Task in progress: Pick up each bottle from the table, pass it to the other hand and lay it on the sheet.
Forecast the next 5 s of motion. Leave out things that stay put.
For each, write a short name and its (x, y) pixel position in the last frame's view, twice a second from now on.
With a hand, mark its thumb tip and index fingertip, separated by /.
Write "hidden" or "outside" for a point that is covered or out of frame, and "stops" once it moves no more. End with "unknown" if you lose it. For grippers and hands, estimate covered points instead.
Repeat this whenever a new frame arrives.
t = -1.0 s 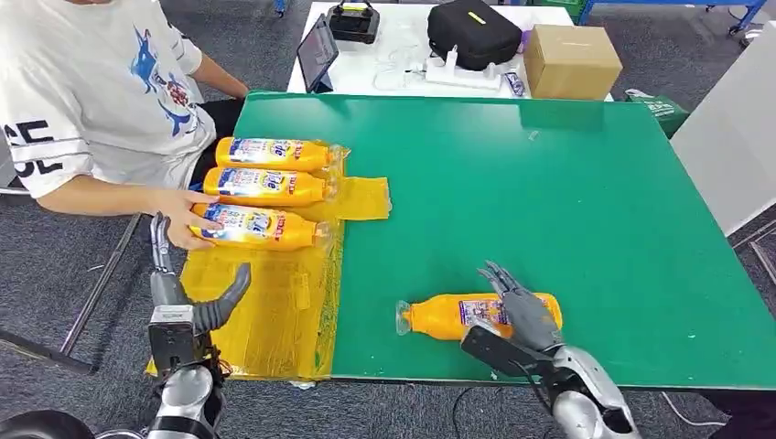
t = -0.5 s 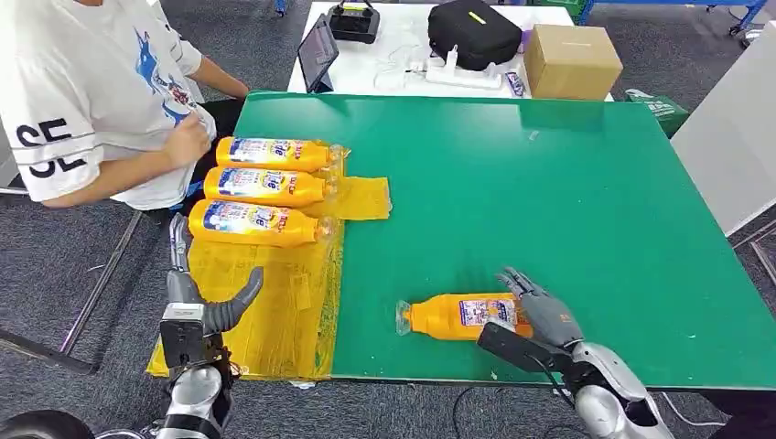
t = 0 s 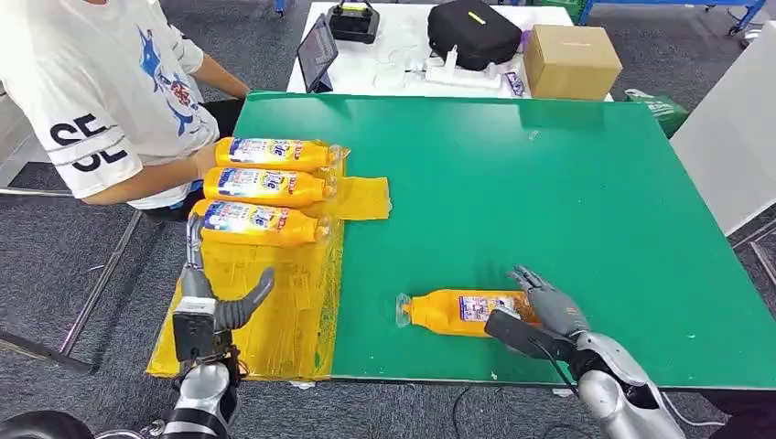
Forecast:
orange detergent bottle: (480, 313) (478, 290) (471, 268) (524, 200) (428, 239) (376, 268) (346, 288) (322, 295) (287, 273) (241, 254) (221, 259)
left robot hand: (269, 269)/(198, 217) (279, 268)/(211, 214) (287, 270)/(221, 216) (318, 279)/(274, 220) (345, 302)/(323, 226) (348, 308)/(333, 231) (346, 309)/(333, 236) (341, 304)/(327, 244) (314, 275)/(271, 240) (278, 252)/(210, 234) (253, 265)/(211, 238)
right robot hand: (520, 321)/(513, 272) (513, 315)/(513, 274) (505, 305)/(506, 262) (523, 263)/(580, 218) (442, 300)/(484, 245) (397, 324)/(424, 265) (367, 339)/(386, 278) (354, 346)/(367, 281) (375, 335)/(388, 258) (431, 324)/(453, 235) (497, 314)/(538, 212)

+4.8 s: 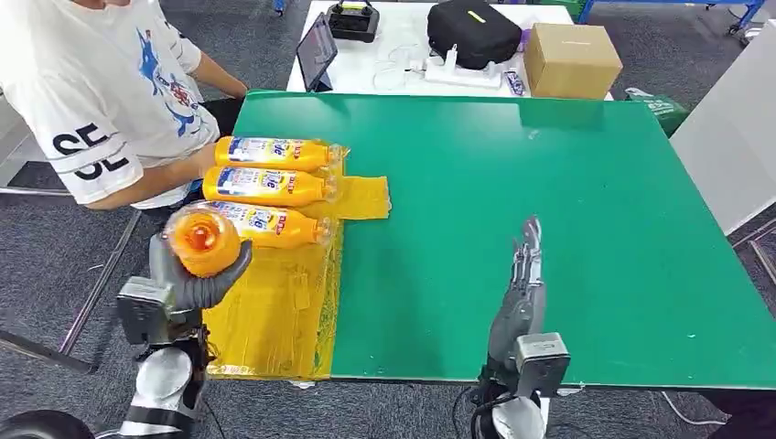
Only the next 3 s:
orange detergent bottle: (204, 246) (246, 278) (249, 283) (254, 282) stops
left robot hand: (249, 243)/(167, 229) (261, 298)/(278, 252) (258, 307)/(285, 263) (263, 293)/(259, 241) (267, 280)/(233, 219) (199, 274)/(136, 214) (279, 334)/(219, 273)
right robot hand: (495, 317)/(531, 219) (500, 309)/(549, 200) (485, 303)/(523, 195) (474, 307)/(503, 204) (463, 312)/(483, 212) (456, 315)/(496, 230) (462, 314)/(554, 260)
human hand: (217, 144)/(221, 158) (217, 144)/(221, 158) (212, 141)/(219, 153) (213, 139)/(220, 152) (215, 138)/(221, 150) (235, 87)/(252, 98) (301, 56)/(323, 59)

